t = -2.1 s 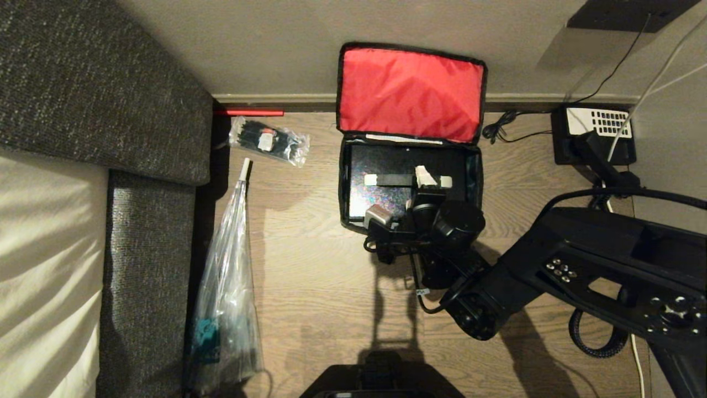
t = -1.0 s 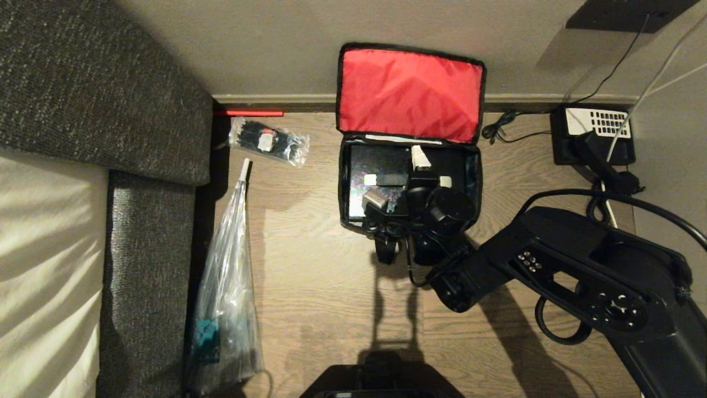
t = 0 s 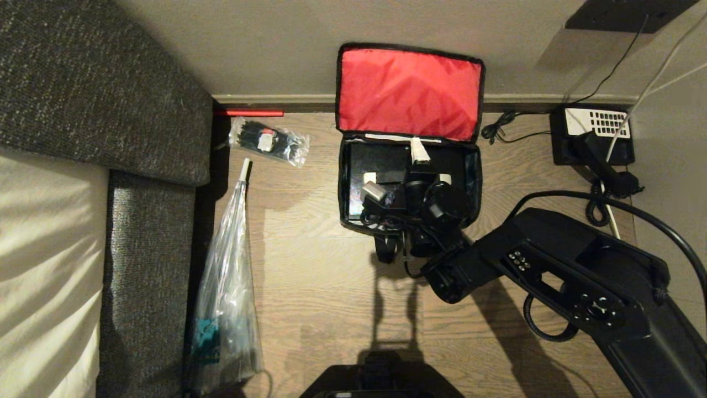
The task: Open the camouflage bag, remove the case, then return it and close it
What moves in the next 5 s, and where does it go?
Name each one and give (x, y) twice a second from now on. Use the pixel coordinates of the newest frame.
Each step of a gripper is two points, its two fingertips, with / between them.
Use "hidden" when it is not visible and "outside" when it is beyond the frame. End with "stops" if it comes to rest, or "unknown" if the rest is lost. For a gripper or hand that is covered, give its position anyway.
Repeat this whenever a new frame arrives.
black case with handle: (408, 182) (408, 182) (408, 182) (409, 182) (411, 182) (419, 180) (410, 178) (406, 175) (404, 172) (403, 167) (403, 162)
camouflage bag with red-lined lid: (410, 142) (409, 142) (410, 141) (411, 141) (414, 140) (425, 136) (416, 135) (410, 134) (406, 132) stops
robot's right gripper: (405, 171)/(415, 137) (407, 173)/(417, 140) (409, 174)/(419, 142) (410, 169)/(414, 156) (413, 162)/(414, 159) (415, 151)/(416, 148) (404, 146)/(405, 143) (394, 144)/(395, 140) (395, 136)/(396, 132) (395, 130)/(396, 126) (395, 120)/(396, 115)

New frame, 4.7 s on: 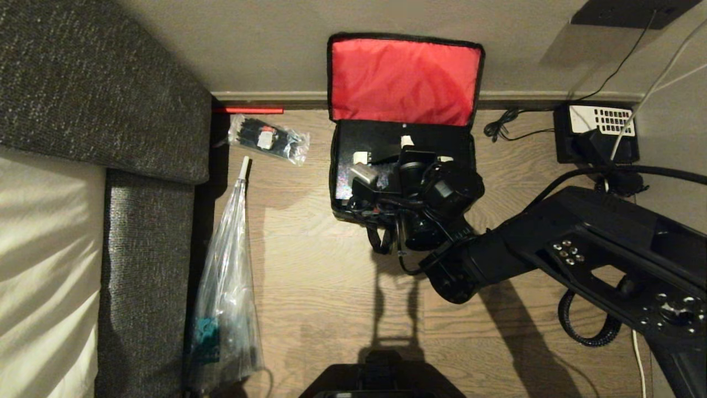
black case with handle: (403, 166) (404, 160) (406, 151) (405, 148) (408, 145) (426, 139) (453, 136) (485, 131) (515, 129) (540, 126) (562, 124)
robot's right gripper: (395, 127)/(397, 123) (396, 115)/(397, 111) (405, 98)/(407, 93) (399, 94)/(400, 88) (406, 87)/(408, 81) (425, 78)/(427, 72) (462, 77)/(464, 70) (502, 72)/(506, 65) (544, 69)/(548, 63) (578, 67)/(583, 61) (605, 70)/(609, 64)

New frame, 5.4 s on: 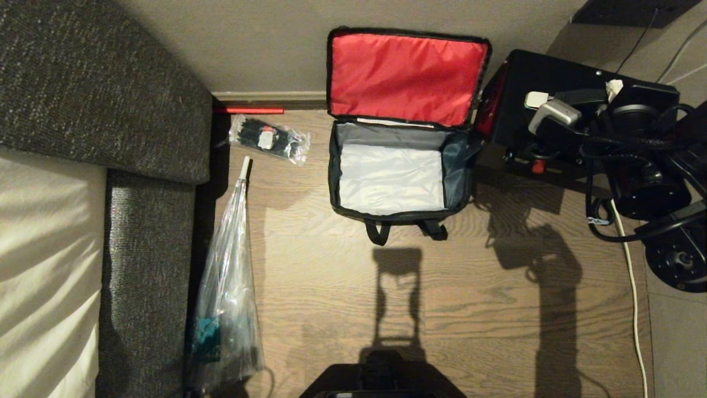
black case with handle: (578, 124) (590, 125) (602, 127) (587, 138) (563, 150) (549, 165) (542, 175) (538, 183) stops
robot's right gripper: (623, 70)/(627, 64) (642, 73)/(647, 67) (657, 77)/(662, 71) (642, 96)/(646, 90) (606, 113)/(610, 108) (579, 132)/(582, 128) (563, 146)/(566, 143) (555, 162)/(564, 145) (546, 192)/(562, 160) (538, 207)/(559, 171) (584, 183)/(585, 182)

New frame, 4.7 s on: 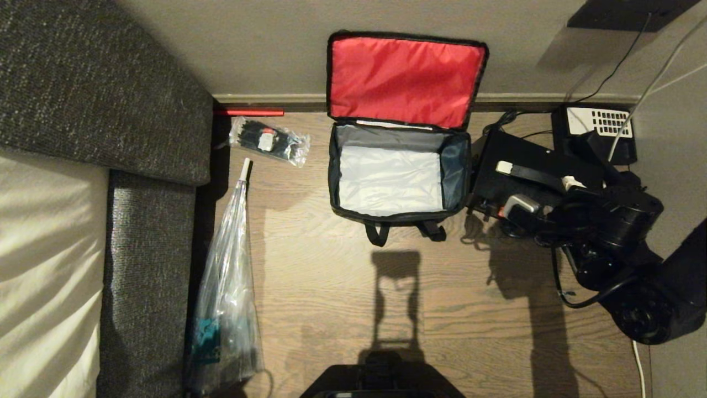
robot's right gripper: (548, 201)/(565, 173) (605, 188)/(606, 187) outside outside outside stops

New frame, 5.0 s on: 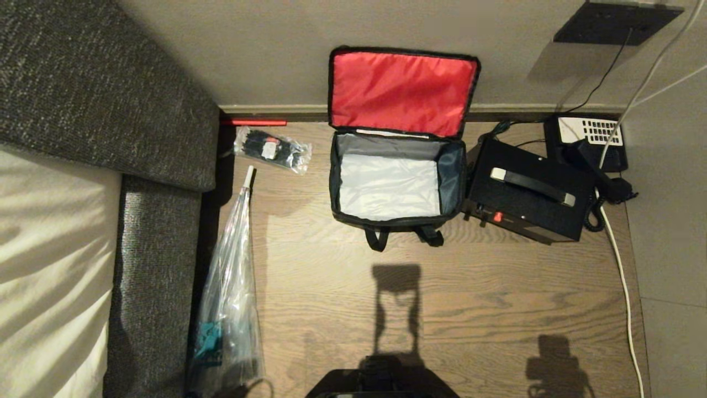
camouflage bag with red-lined lid: (402, 139) (399, 153) stops
robot's right gripper: outside outside outside outside outside (587, 178)/(588, 178) (514, 190)/(527, 176) (507, 209)/(527, 182) (542, 191)/(560, 152) (545, 194)/(570, 155) (528, 197)/(560, 163)

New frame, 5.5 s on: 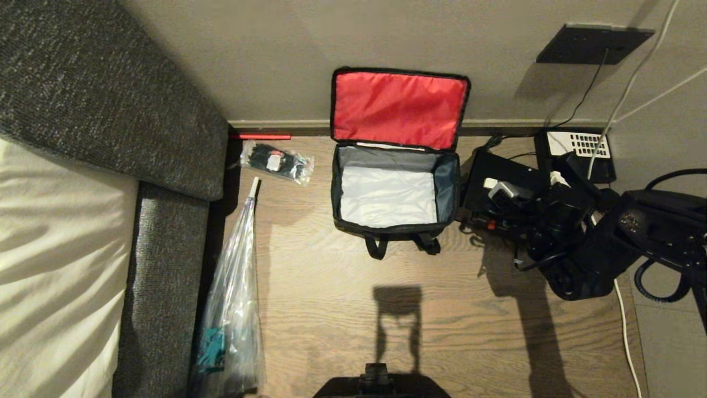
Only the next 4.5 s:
black case with handle: (520, 200) (520, 200) (520, 200) (520, 200) (523, 199) (523, 181) (535, 164) (551, 143) (554, 130) (541, 119)
robot's right gripper: (519, 199)/(551, 168) (516, 198)/(547, 170) (515, 193)/(547, 166) (521, 197)/(534, 184) (529, 186)/(531, 183) (543, 150)/(546, 147) (561, 126)/(565, 122) (587, 98)/(591, 94) (592, 74)/(596, 69) (571, 62)/(576, 56)

